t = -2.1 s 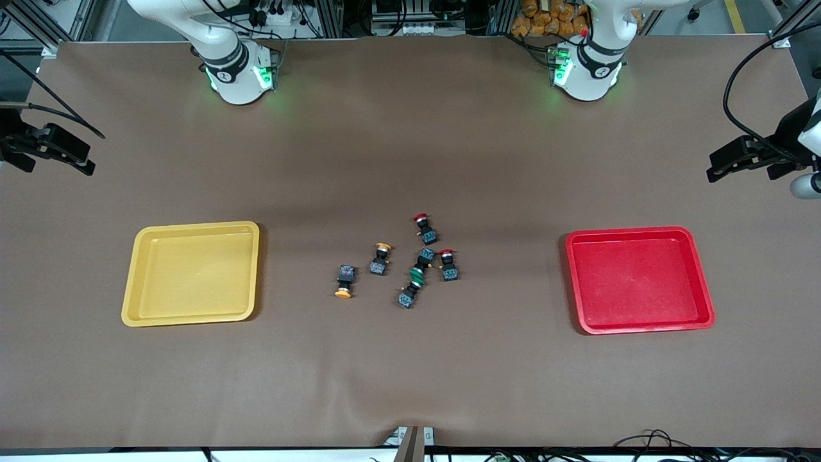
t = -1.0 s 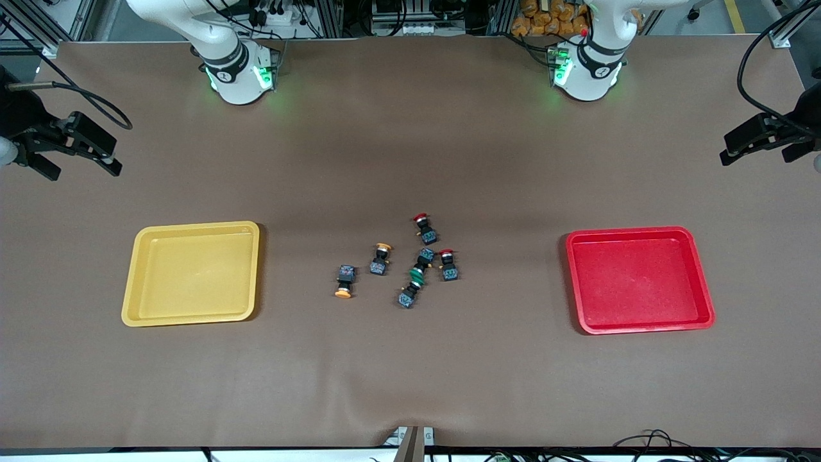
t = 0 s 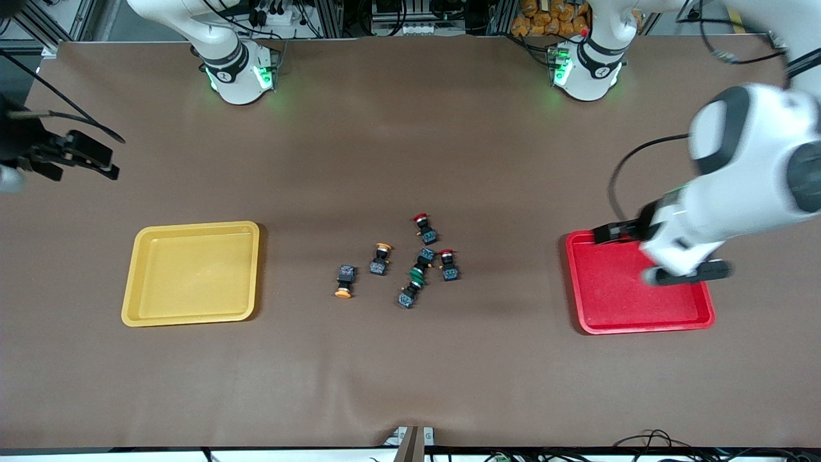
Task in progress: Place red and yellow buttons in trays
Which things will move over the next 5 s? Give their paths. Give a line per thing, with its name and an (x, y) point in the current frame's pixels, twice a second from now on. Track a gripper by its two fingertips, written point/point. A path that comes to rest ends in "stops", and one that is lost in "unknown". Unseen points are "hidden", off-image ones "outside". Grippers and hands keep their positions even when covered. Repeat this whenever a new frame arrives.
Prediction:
yellow push button: (345, 281) (345, 281) (345, 281) (345, 281) (345, 281) hidden hidden hidden (272, 288) (219, 288) (217, 281)
red push button: (449, 264) (449, 264) hidden hidden hidden hidden hidden hidden (567, 283) (601, 286) (599, 287)
robot's left gripper: (596, 241)/(639, 236) (514, 252)/(553, 239) (461, 265)/(496, 251) (440, 276)/(472, 264) (433, 272)/(464, 261) (441, 273)/(455, 269) (461, 277)/(475, 272) (509, 281)/(524, 275) (570, 292)/(586, 286) (598, 290)/(613, 285) (589, 296)/(618, 287)
robot's right gripper: (64, 176)/(115, 174) (113, 197)/(162, 194) (234, 220)/(278, 224) (291, 251)/(330, 258) (315, 273)/(348, 281) (328, 277)/(360, 284) (345, 279)/(363, 282) (337, 281)/(351, 284) (263, 285)/(279, 285) (202, 291)/(218, 288) (211, 280)/(225, 277)

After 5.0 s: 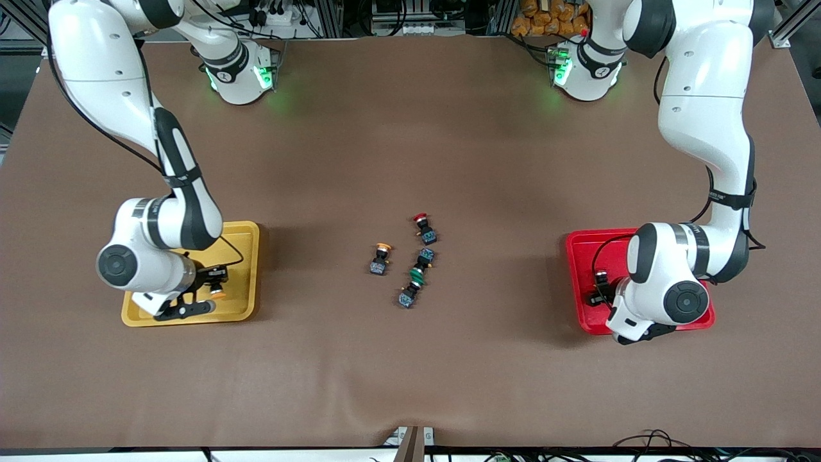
yellow push button: (380, 259) (380, 259) (380, 259) (380, 259) (371, 261) (351, 265) (331, 269) (260, 274) (191, 276) (167, 274) (189, 272)
red push button: (426, 230) (426, 230) (426, 230) (426, 230) (425, 230) (422, 230) (419, 230) (428, 235) (484, 250) (567, 268) (633, 277)
robot's left gripper: (591, 295)/(618, 287) (538, 281)/(573, 272) (486, 265)/(517, 249) (447, 257)/(477, 239) (427, 247)/(456, 230) (411, 239)/(440, 224) (415, 234)/(433, 225) (428, 238)/(440, 231) (484, 254)/(498, 247) (568, 273)/(583, 268) (632, 280)/(647, 276)
robot's right gripper: (209, 281)/(224, 278) (205, 278)/(232, 273) (226, 270)/(263, 266) (318, 248)/(352, 255) (357, 253)/(388, 261) (369, 258)/(390, 263) (341, 270)/(355, 272) (252, 276)/(268, 274) (180, 282)/(196, 277) (157, 277)/(172, 272) (185, 274)/(198, 270)

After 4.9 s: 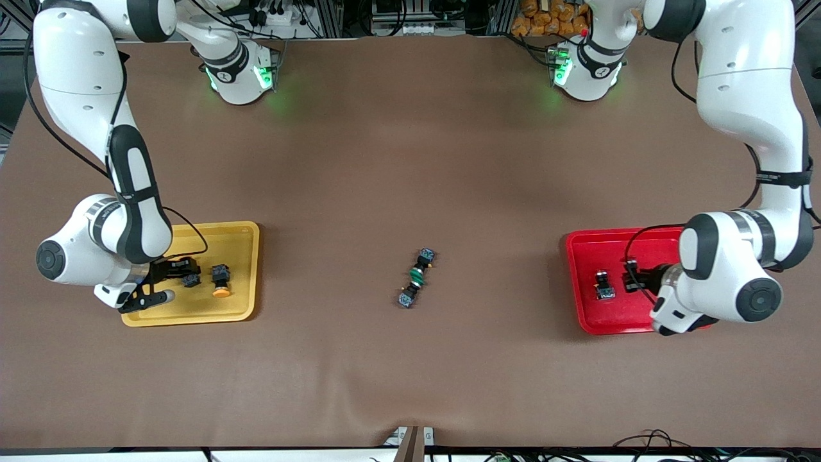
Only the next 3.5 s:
robot's left gripper: (627, 278)/(641, 274) (630, 284)/(651, 280) (652, 298)/(691, 290) (706, 268)/(752, 258) (722, 190)/(777, 186) (724, 138)/(781, 135) (722, 136)/(778, 134) unknown
robot's right gripper: (185, 274)/(198, 270) (172, 279)/(199, 270) (142, 270)/(172, 258) (123, 235)/(161, 226) (112, 195)/(158, 184) (118, 185)/(168, 176) (94, 188)/(144, 186) unknown

